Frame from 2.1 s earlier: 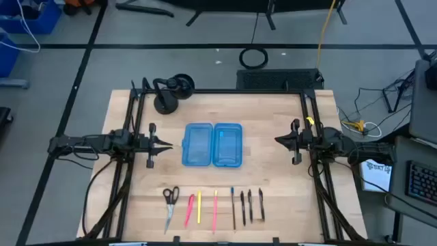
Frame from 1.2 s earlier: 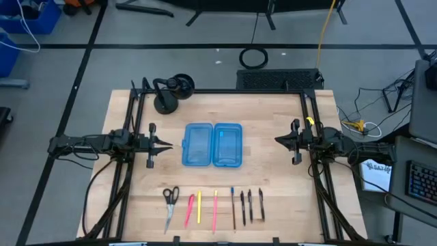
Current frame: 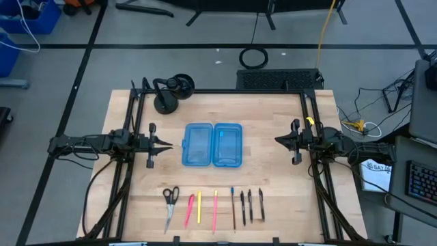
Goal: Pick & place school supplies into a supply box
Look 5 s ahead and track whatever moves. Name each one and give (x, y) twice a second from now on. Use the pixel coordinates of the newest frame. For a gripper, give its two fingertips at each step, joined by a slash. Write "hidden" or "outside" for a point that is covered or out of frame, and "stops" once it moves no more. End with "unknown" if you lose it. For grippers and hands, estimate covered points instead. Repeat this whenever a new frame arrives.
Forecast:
robot's left gripper: (173, 145)/(173, 147) (173, 145)/(173, 147) (173, 145)/(173, 147) (173, 145)/(173, 147) (173, 145)/(173, 147) (173, 143)/(172, 145) (177, 146)/(177, 147) (177, 169)/(179, 170) (171, 191)/(174, 192) (170, 191)/(177, 193) (167, 194)/(174, 195)

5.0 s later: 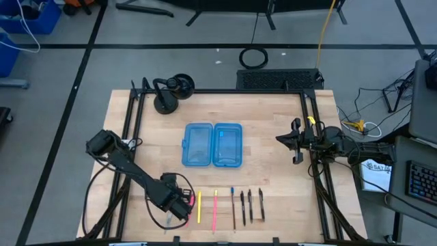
black-handled scissors: (170, 207) (170, 207) (170, 207) (170, 207) (169, 208) (175, 199) (185, 187) (202, 164) (222, 133) (224, 137) (223, 143)
robot's left gripper: (167, 194)/(174, 195) (168, 193)/(175, 194) (167, 194)/(174, 194) (168, 194)/(175, 195) (172, 193)/(175, 193) (177, 184)/(178, 184) (188, 172)/(188, 172) (210, 150)/(210, 151) (224, 121)/(225, 121) (227, 128)/(227, 128) (227, 135)/(227, 135)

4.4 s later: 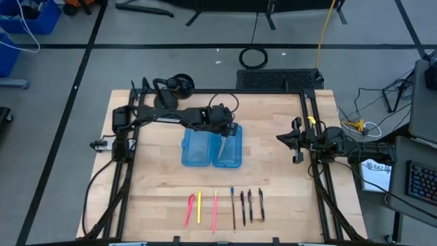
black-handled scissors: (225, 136) (224, 142) (223, 148) (224, 147) (224, 147) (225, 146) (224, 143) stops
robot's left gripper: (227, 127)/(227, 127) (227, 134)/(228, 134) (227, 135)/(228, 136) (231, 138)/(232, 138) (231, 173)/(231, 173) (229, 179)/(229, 179) (232, 170)/(232, 170) (233, 175)/(233, 175) (219, 165)/(219, 165) (189, 147)/(189, 147) (177, 138)/(177, 138)

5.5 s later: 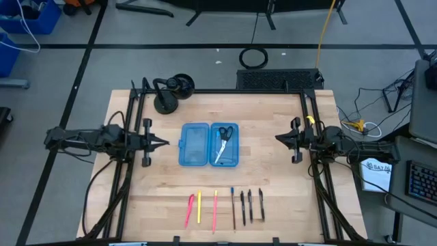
black and grey pen: (262, 204) (262, 204) (262, 204) (262, 204) hidden hidden hidden hidden (258, 202) (253, 188) (239, 169)
robot's right gripper: (275, 137)/(275, 137) (270, 133)/(270, 133) (252, 172)/(252, 172) (256, 215)/(256, 215) (255, 211)/(261, 208) (260, 207)/(267, 205) (263, 210)/(267, 208) (271, 203)/(272, 202) (265, 201)/(266, 200) (257, 196)/(257, 195) (231, 167)/(231, 167)

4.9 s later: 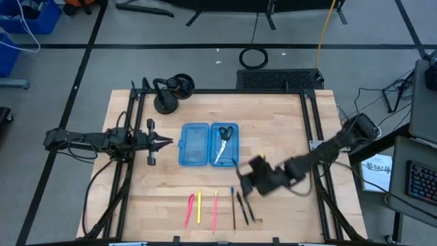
black and grey pen: (240, 173) (232, 152) (227, 140) (227, 141) stops
robot's right gripper: (238, 176)/(238, 176) (228, 135)/(228, 135) (218, 145)/(219, 145) (225, 142)/(226, 142) (228, 143)/(229, 143) (226, 142)/(229, 142) (230, 137)/(232, 134) (255, 140)/(255, 140) (263, 142)/(263, 142) (270, 138)/(270, 138) (272, 131)/(272, 131)

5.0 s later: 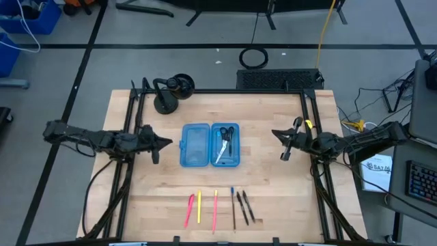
pink pen: (189, 210) (189, 210) (189, 210) (189, 210) hidden hidden hidden (203, 194) (218, 163) (225, 144) (223, 143)
robot's left gripper: (173, 141)/(173, 141) (178, 183)/(178, 183) (194, 217)/(195, 217) (186, 216)/(191, 218) (184, 210)/(193, 214) (185, 215)/(191, 218) (186, 214)/(187, 215) (197, 202)/(198, 203) (219, 166)/(220, 167) (224, 142)/(225, 142) (223, 149)/(223, 149)
robot's right gripper: (272, 131)/(272, 131) (269, 139)/(269, 139) (269, 149)/(269, 149) (272, 161)/(272, 161) stops

